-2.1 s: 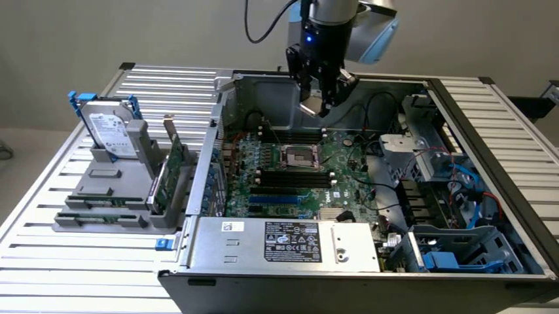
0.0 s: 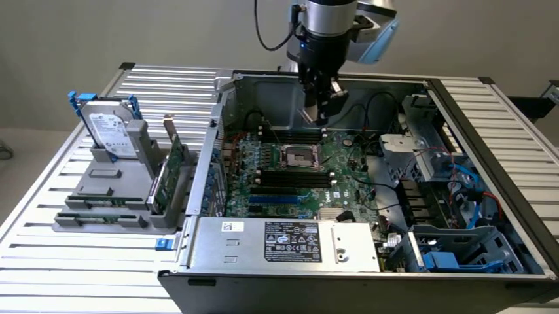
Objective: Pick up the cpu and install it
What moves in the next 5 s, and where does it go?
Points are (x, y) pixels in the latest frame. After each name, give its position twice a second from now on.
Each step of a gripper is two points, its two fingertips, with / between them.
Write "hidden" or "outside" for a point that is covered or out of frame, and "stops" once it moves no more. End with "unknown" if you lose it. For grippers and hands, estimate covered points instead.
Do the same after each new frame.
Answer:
silver square CPU: (312, 113) (312, 115) (312, 116) (310, 117) (309, 119) (307, 121) (305, 123) (304, 125) (301, 127) (299, 129) (298, 131)
gripper: (321, 123)/(310, 108) (321, 124)/(312, 109) (320, 125)/(312, 110) (318, 126)/(311, 110) (313, 127)/(308, 112) (311, 130)/(306, 115) (309, 133)/(306, 118) (308, 135)/(305, 119) (305, 135)/(303, 120) (302, 137)/(301, 122) (301, 141)/(300, 125)

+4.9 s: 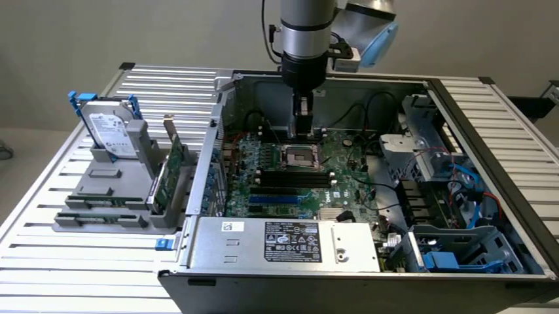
silver square CPU: (298, 130) (298, 135) (297, 140) (297, 143) (297, 145) (297, 148) (298, 150) stops
gripper: (301, 140)/(300, 124) (301, 146)/(301, 130) (301, 148)/(301, 132) (301, 151)/(300, 135) (300, 154)/(300, 139) (300, 157)/(300, 142) (300, 159)/(300, 144) stops

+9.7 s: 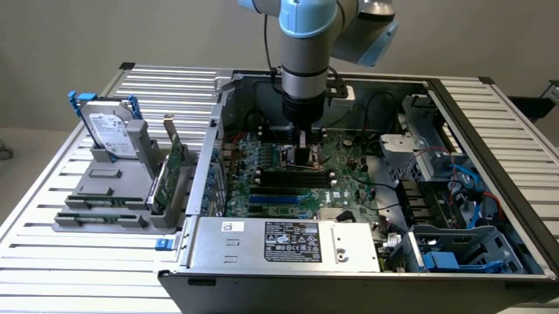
gripper: (300, 166)/(300, 150) (300, 166)/(300, 150) (300, 166)/(300, 150) (300, 167)/(300, 149) (300, 166)/(300, 148) (301, 165)/(300, 147) (301, 162)/(301, 144) (301, 159)/(301, 141) (301, 158)/(301, 140) (302, 154)/(301, 136) (302, 147)/(302, 137)

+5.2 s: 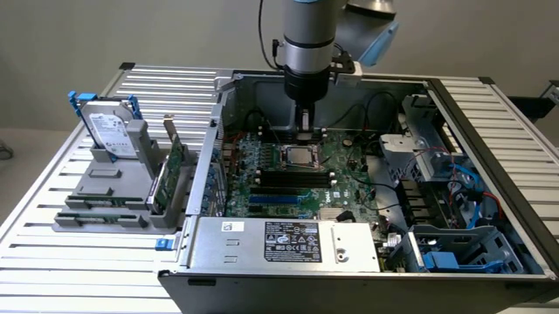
gripper: (303, 145)/(303, 136) (307, 137)/(307, 136) (314, 134)/(314, 134) (324, 132)/(324, 132) (334, 130)/(334, 130) (344, 126)/(344, 126) (348, 129)/(348, 129) (348, 132)/(348, 132) (348, 136)/(348, 135) (348, 139)/(348, 138) (345, 140)/(345, 140)

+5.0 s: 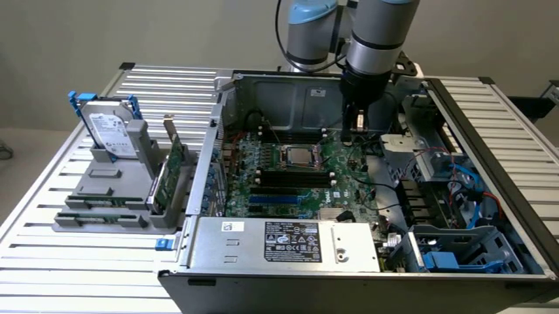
metal socket retention bracket: (317, 154) (315, 153) (313, 151) (311, 149) (309, 150) (306, 152) (303, 153) stops
gripper: (345, 140)/(345, 140) (337, 139)/(337, 139) (329, 139)/(329, 138) (323, 139)/(323, 139) (317, 140)/(317, 139) (311, 140)/(311, 140) (306, 141)/(306, 141) (301, 142)/(301, 141) (296, 142)/(296, 142) (291, 143)/(291, 143) (290, 145)/(290, 145)

